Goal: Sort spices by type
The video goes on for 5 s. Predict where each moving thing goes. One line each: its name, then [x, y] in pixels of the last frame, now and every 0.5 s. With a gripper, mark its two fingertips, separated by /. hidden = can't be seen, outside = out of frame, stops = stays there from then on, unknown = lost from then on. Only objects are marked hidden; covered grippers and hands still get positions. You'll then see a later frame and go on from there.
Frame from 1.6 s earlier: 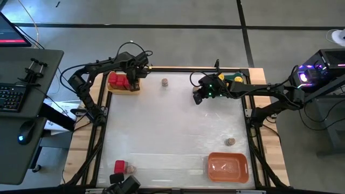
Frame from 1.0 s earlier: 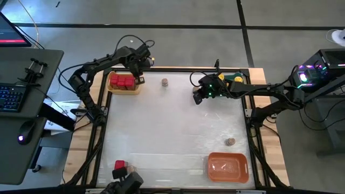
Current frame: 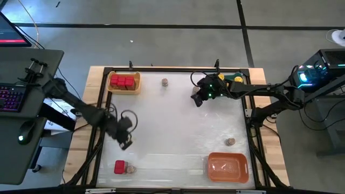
robot's left gripper: [127, 140]/[127, 140] [117, 147]/[119, 151] [120, 151]/[127, 153] [113, 155]/[122, 156] [113, 165]/[123, 166] [112, 167]/[122, 168] [115, 168]/[125, 169] [113, 165]/[123, 167] [113, 166]/[126, 168] stops
robot's right gripper: [191, 97]/[191, 97] [186, 117]/[190, 115] [186, 118]/[191, 115] [189, 119]/[193, 115] stops

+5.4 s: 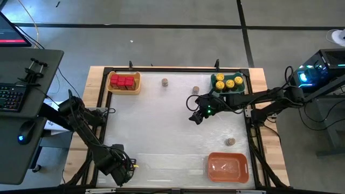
red-capped spice jar: hidden hidden hidden [122, 87] [118, 77] stops
robot's left gripper: [114, 165]/[125, 166] [117, 167]/[125, 167] [112, 136]/[120, 137] [122, 86]/[128, 87] [116, 72]/[122, 73] [115, 74]/[122, 75] [114, 76]/[121, 77] [116, 74]/[122, 75] stops

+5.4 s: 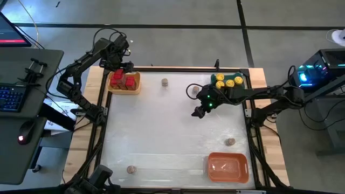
small beige-lidded spice jar: [196, 90] [196, 90] [196, 90] [196, 90] [196, 90] [196, 90] [196, 90] [196, 90] [196, 90] [196, 90] [202, 103]
robot's left gripper: [115, 72]/[125, 73] [116, 71]/[126, 72] [117, 60]/[127, 61] [147, 57]/[155, 61] [156, 92]/[163, 98] [159, 78]/[164, 84] [157, 74]/[161, 81] stops
robot's right gripper: [192, 115]/[196, 111] [192, 115]/[196, 111] [192, 115]/[196, 111] [189, 105]/[193, 101] [190, 93]/[194, 88] [191, 87]/[197, 82] [193, 90]/[200, 85] [193, 91]/[199, 87] [193, 91]/[198, 87] [193, 91]/[198, 87] [192, 90]/[195, 88]

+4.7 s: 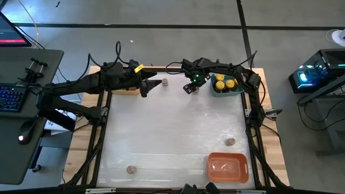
small beige-lidded spice jar: [196, 90] [206, 112] [214, 124] [214, 124] [214, 124] [214, 124] [214, 124] [214, 124] hidden hidden hidden
robot's left gripper: [157, 74]/[162, 81] [157, 72]/[162, 80] [157, 72]/[162, 80] [157, 70]/[161, 78] [155, 67]/[160, 74] stops
robot's right gripper: [193, 91]/[198, 88] [192, 87]/[193, 86] [198, 96]/[200, 93] [217, 114]/[219, 104] [216, 127]/[217, 117] [212, 130]/[211, 121] [213, 130]/[213, 120] [212, 129]/[212, 122] [216, 125]/[216, 119] [217, 139]/[218, 133] [231, 164]/[234, 159]

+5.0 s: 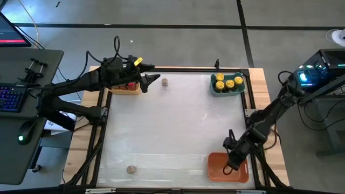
robot's right gripper: [231, 164]/[234, 159] [232, 161]/[236, 157] [231, 162]/[235, 157] [231, 162]/[236, 157] [233, 165]/[236, 160] [224, 131]/[229, 129] [232, 141]/[240, 140] [227, 140]/[235, 139] [225, 137]/[233, 135] [223, 141]/[233, 138] [235, 138]/[244, 133]

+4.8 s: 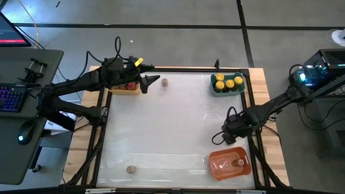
robot's left gripper: [155, 67]/[160, 76] [155, 67]/[160, 75] [156, 67]/[161, 75] [156, 67]/[161, 75] [156, 67]/[161, 75] [157, 68]/[162, 79] [162, 85]/[165, 93] [171, 102]/[175, 111] stops
robot's right gripper: [231, 141]/[241, 136] [228, 142]/[238, 139] [226, 141]/[236, 138] [226, 142]/[237, 140] [227, 143]/[233, 142] [221, 140]/[225, 137] [232, 162]/[232, 155] [233, 165]/[231, 158] [231, 166]/[229, 159] [234, 168]/[230, 158] [241, 162]/[238, 152]

